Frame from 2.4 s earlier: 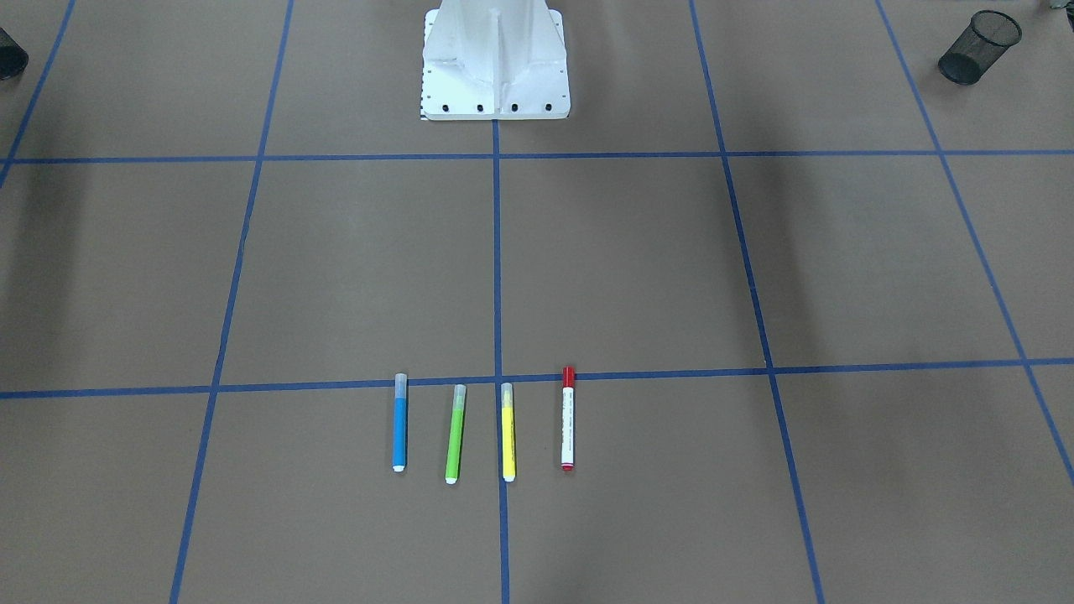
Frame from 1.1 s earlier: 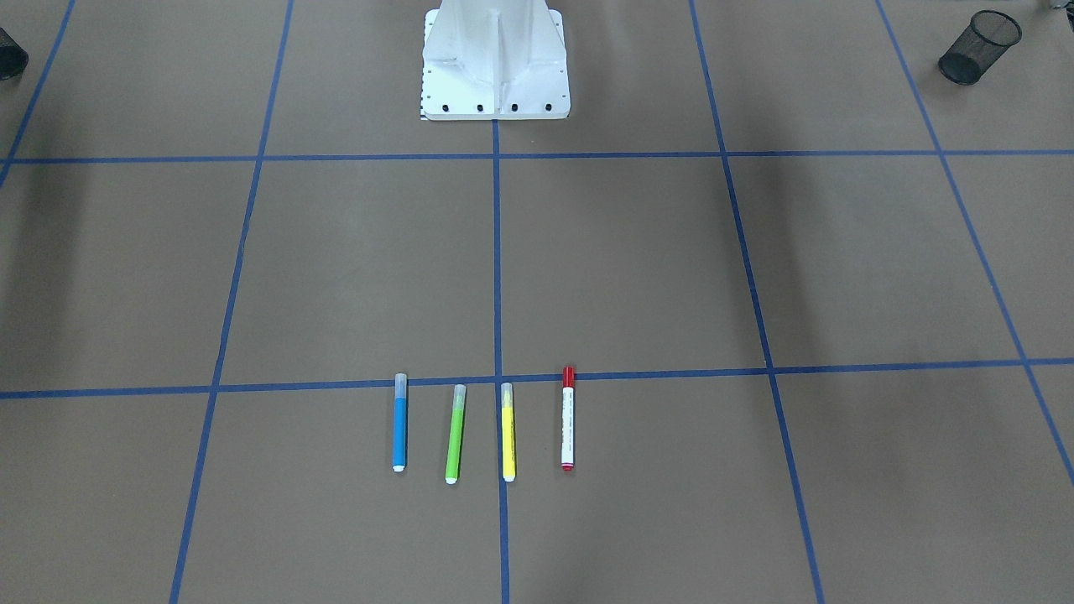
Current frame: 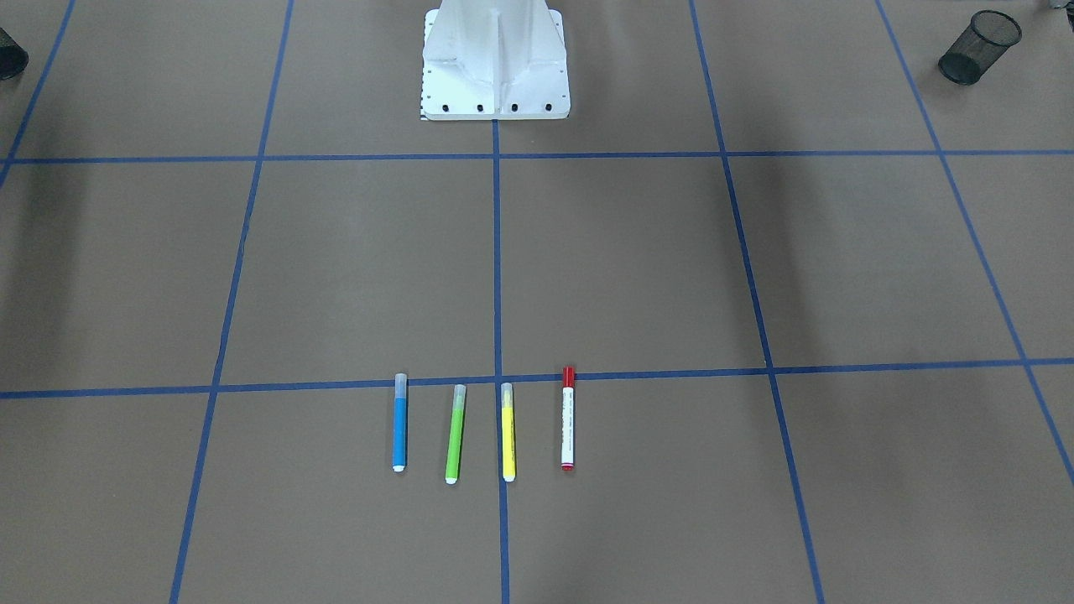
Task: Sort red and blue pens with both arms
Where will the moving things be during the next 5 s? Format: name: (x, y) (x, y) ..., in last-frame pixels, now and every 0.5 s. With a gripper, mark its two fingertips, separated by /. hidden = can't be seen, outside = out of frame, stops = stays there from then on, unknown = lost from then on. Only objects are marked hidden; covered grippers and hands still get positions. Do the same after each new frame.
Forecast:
robot's left gripper: outside outside outside outside outside/(1009, 268) (823, 315)/(752, 310) (658, 357)/(588, 354) (612, 384)/(549, 382) (601, 391)/(544, 388) (593, 392)/(540, 388) (586, 392)/(537, 388)

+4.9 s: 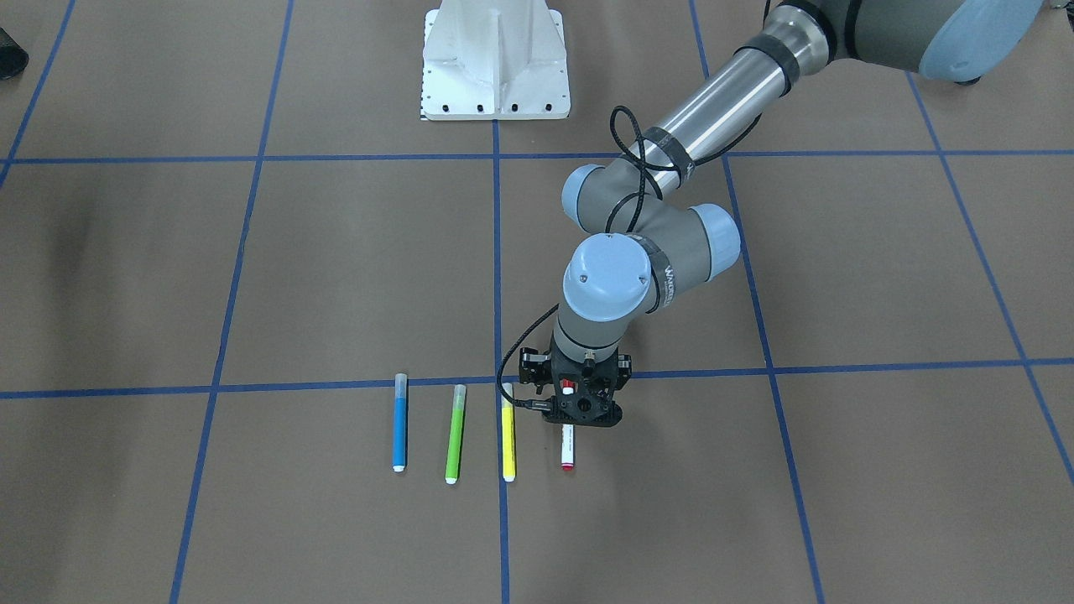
white marker with red cap: (567, 418) (567, 418) (575, 422) (601, 433) (626, 444) (692, 449) (751, 448) (756, 447) stops
robot's left gripper: (587, 393)/(537, 389) (581, 391)/(538, 387) (576, 391)/(543, 388) (563, 392)/(553, 392) (596, 409)/(585, 409) (693, 415)/(681, 416) (748, 415)/(737, 416) stops
robot's right gripper: outside outside outside outside (53, 304)/outside (265, 333)/(194, 337) (367, 368)/(299, 368) (408, 386)/(343, 387) (424, 391)/(364, 393) (420, 393)/(370, 394) (413, 395)/(373, 396)

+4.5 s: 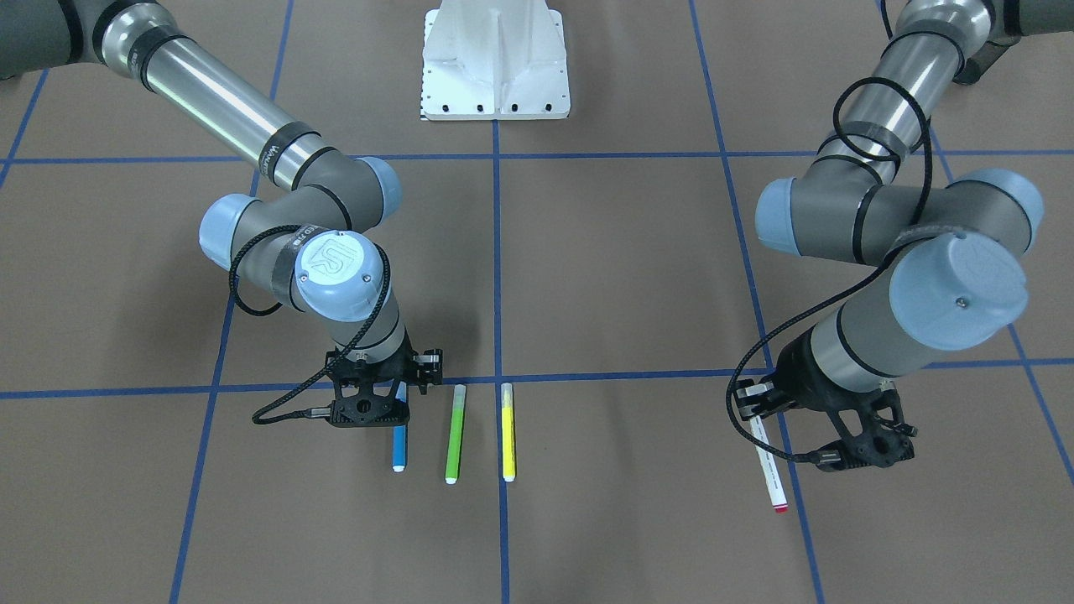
white marker with red cap: (764, 446) (764, 446) (764, 446) (765, 442) (777, 433) (815, 403) (875, 344) (912, 296) (949, 249) stops
blue pen: (399, 423) (399, 423) (399, 423) (400, 423) (396, 420) (362, 405) (284, 372) hidden hidden hidden hidden
robot's left gripper: (752, 413)/(741, 414) (752, 413)/(741, 414) (753, 412)/(742, 414) (754, 410)/(742, 411) (757, 405)/(746, 406) (796, 376)/(785, 377) (876, 312)/(864, 311) (935, 255)/(923, 254) (945, 220)/(933, 219) stops
robot's right gripper: (421, 392)/(369, 394) (413, 394)/(373, 396) (411, 396)/(372, 398) (402, 399)/(386, 399) (415, 398)/(403, 398) (380, 378)/(367, 378) (275, 339)/(261, 339) (102, 305)/(84, 307) outside outside outside

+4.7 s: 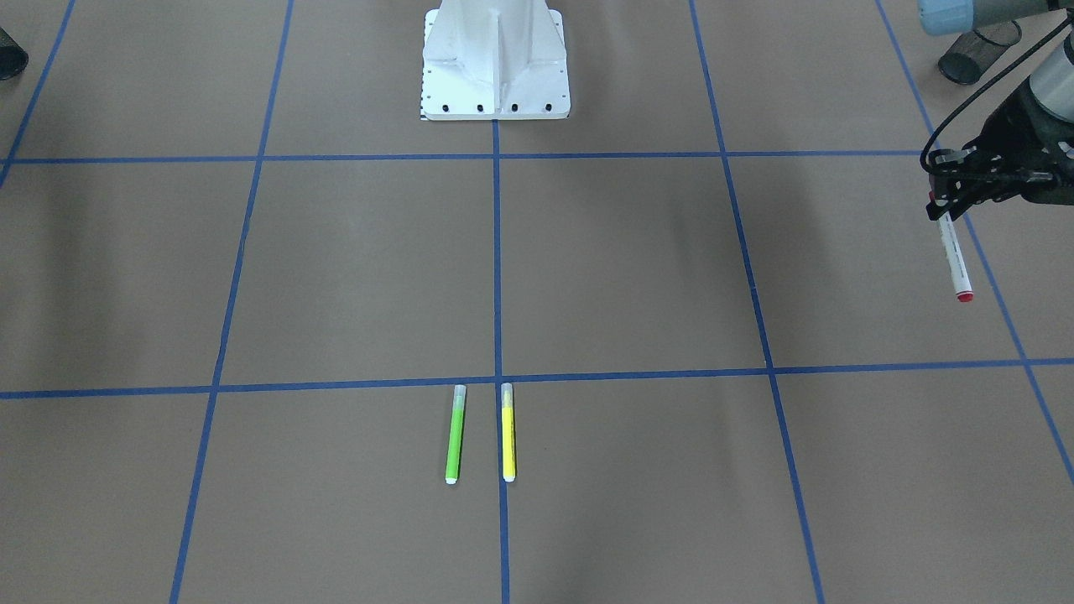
robot's left gripper: (942, 217)/(930, 217) (935, 217)/(923, 216) (933, 217)/(921, 217) (931, 219)/(919, 218) (930, 219)/(918, 218) (930, 219)/(917, 218) (929, 219)/(917, 218) (929, 220)/(916, 219) (931, 220)/(918, 220) (968, 199)/(956, 199) (1053, 147)/(1042, 148)

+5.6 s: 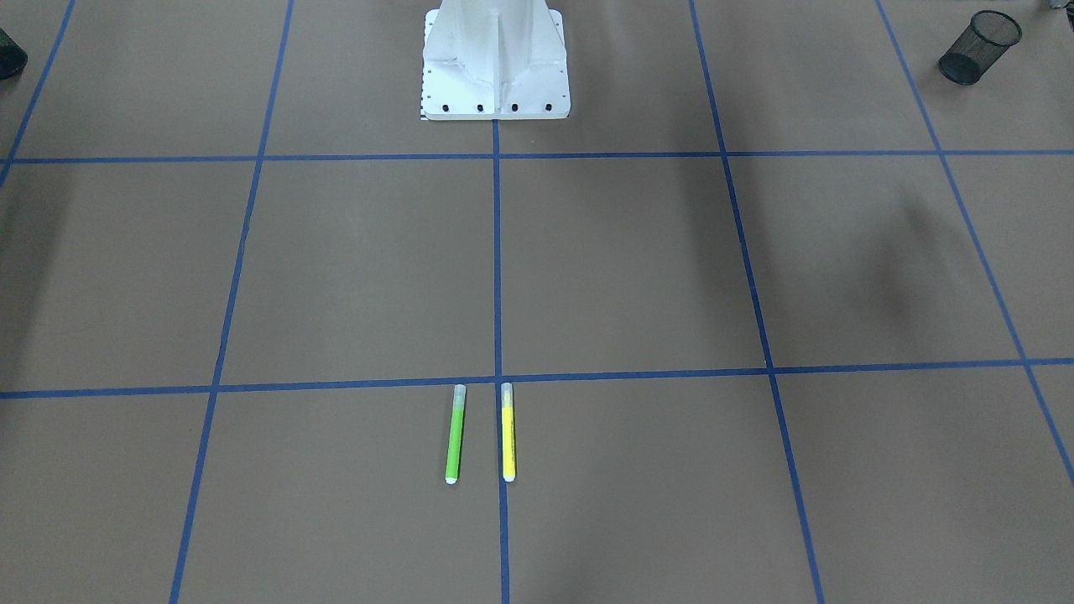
white marker with red cap: hidden hidden (1042, 1) (1015, 3) (1001, 18) (986, 33) (973, 45) stops
robot's left gripper: outside outside outside outside outside outside outside/(1050, 3) outside outside outside outside

